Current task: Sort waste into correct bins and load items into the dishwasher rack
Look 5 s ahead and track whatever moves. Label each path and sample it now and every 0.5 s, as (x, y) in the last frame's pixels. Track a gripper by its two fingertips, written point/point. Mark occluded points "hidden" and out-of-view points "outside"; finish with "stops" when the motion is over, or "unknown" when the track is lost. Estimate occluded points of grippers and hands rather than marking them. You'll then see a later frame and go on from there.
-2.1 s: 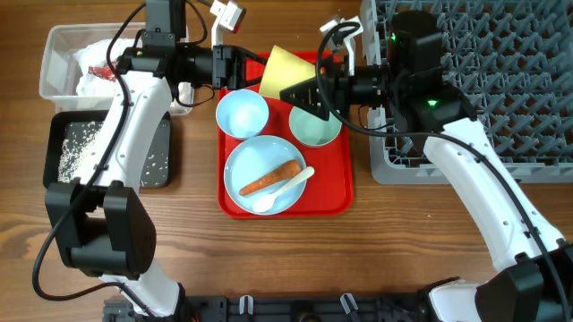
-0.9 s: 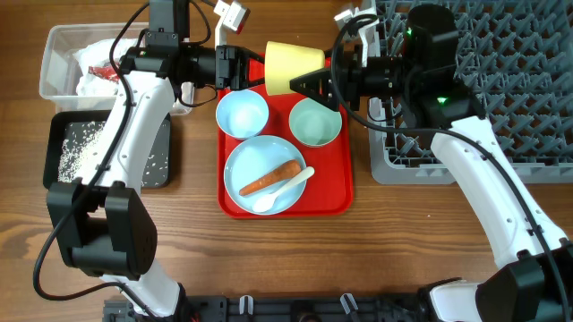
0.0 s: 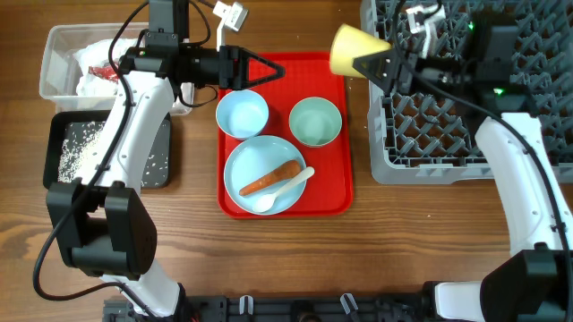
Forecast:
yellow cup: (360, 53) (422, 91) (450, 126) (440, 145) (433, 150) stops
orange carrot: (271, 178) (271, 178) (271, 178) (271, 178) (271, 178) (271, 178) (271, 178) (270, 177) (268, 176) (257, 166) (203, 134)
robot's left gripper: (283, 71)/(283, 72) (271, 83)/(271, 83) (266, 93)/(269, 92) (266, 99)/(278, 98) (263, 98)/(279, 98) (258, 132)/(288, 139) (252, 151)/(278, 165) (256, 168)/(279, 182) (266, 176)/(269, 177) (265, 165)/(269, 167) (201, 131)/(206, 132)
robot's right gripper: (358, 64)/(370, 64) (435, 90)/(463, 100) (445, 122)/(475, 132) (433, 138)/(461, 147) (422, 134)/(462, 148) (410, 105)/(454, 115) (397, 104)/(440, 109) stops

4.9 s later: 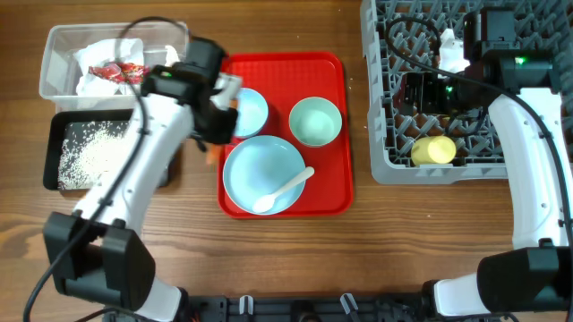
orange carrot: (222, 133) (128, 135) (119, 150) stops
robot's left gripper: (221, 134)/(226, 135) (129, 137)/(134, 135) (114, 154)/(118, 149) (112, 159)/(122, 145) (116, 149)/(136, 129) (224, 138)/(257, 144) (266, 179)/(284, 189) (270, 187)/(284, 196) (278, 188)/(283, 192) (281, 190)/(282, 191) (279, 159)/(279, 159)

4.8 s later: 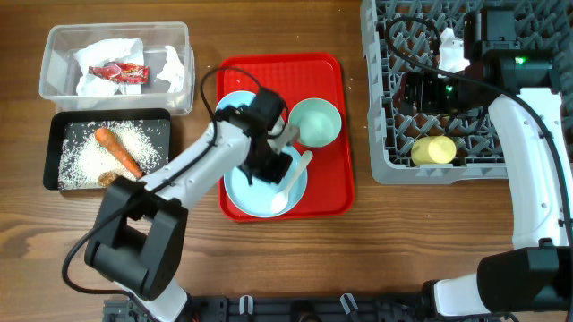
white plastic spoon: (290, 183) (290, 183) (290, 183) (290, 183) (290, 183) (290, 183) (288, 183) (284, 177) (296, 147) (357, 104) (401, 89)
robot's left gripper: (279, 178)/(279, 178) (269, 154)/(276, 156) (169, 112)/(188, 104) (167, 119)/(186, 110) (167, 120)/(187, 111) (163, 121)/(187, 111) (162, 122)/(188, 110) (161, 122)/(188, 110) (158, 123)/(191, 109) (159, 124)/(192, 108) (166, 125)/(200, 110)
robot's right gripper: (396, 101)/(440, 105) (385, 101)/(427, 105) (290, 151)/(327, 150) (274, 193)/(310, 193) (278, 180)/(315, 181) (263, 179)/(299, 177) (268, 185)/(297, 184) (282, 184)/(286, 184) (275, 164)/(277, 164) (381, 72)/(382, 71) (387, 83)/(404, 78)

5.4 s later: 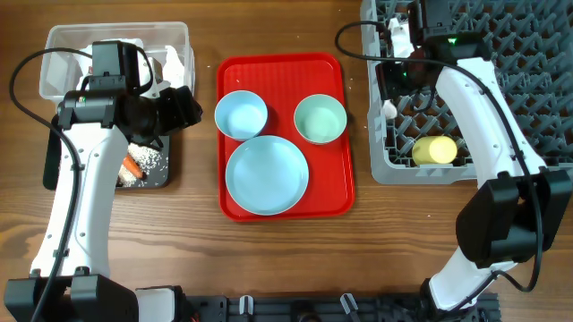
white plastic spoon: (389, 96) (388, 103) hidden hidden hidden (388, 109) stops
green bowl: (321, 119) (321, 119) (321, 119) (324, 112) (344, 77) (359, 49) hidden (436, 12) (426, 16) (415, 15) (404, 24)
robot's right gripper: (380, 86)/(406, 81) (339, 96)/(360, 95) (327, 133)/(348, 135) (332, 134)/(338, 135) (334, 125)/(335, 125) (421, 30)/(422, 30) outside outside (436, 1)/(437, 1) (410, 24)/(427, 7) (382, 40)/(403, 15)

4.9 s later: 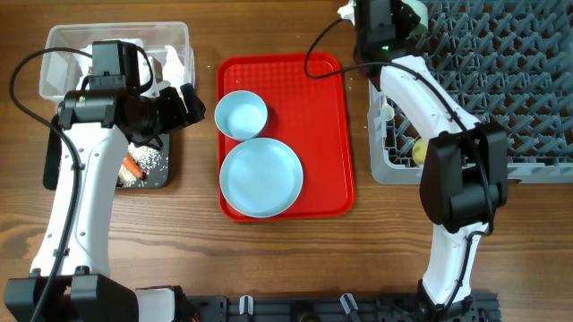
green bowl: (406, 19) (397, 43) (396, 47) (396, 50) hidden hidden hidden hidden (396, 50) stops
light blue bowl: (241, 115) (241, 115) (241, 115) (241, 115) (273, 88) (305, 61) (347, 49) (406, 61) hidden (449, 70) (432, 68)
robot's right gripper: (386, 34)/(406, 9) (377, 45)/(404, 16) (325, 54)/(368, 31) (252, 100)/(281, 94) (261, 122)/(271, 122) (281, 109)/(282, 109) (439, 17)/(439, 17) (483, 35)/(484, 34) (465, 76)/(465, 76) (459, 59)/(460, 58) (433, 51)/(434, 51)

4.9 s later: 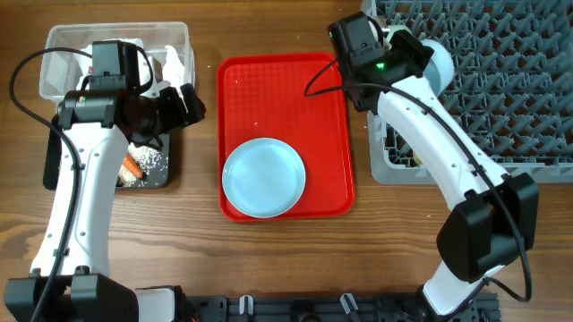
light blue bowl: (432, 68) (437, 71) (439, 78) (423, 89) (407, 99) (401, 108) stops
robot's right gripper: (431, 51)/(431, 51) (433, 55)/(433, 55) (442, 58)/(443, 58) (422, 64)/(423, 63) (383, 96)/(405, 58) (365, 81)/(390, 46) (273, 119)/(306, 91) (292, 170)/(312, 165) (298, 180)/(318, 176) (302, 167)/(310, 165) (298, 169)/(299, 169)

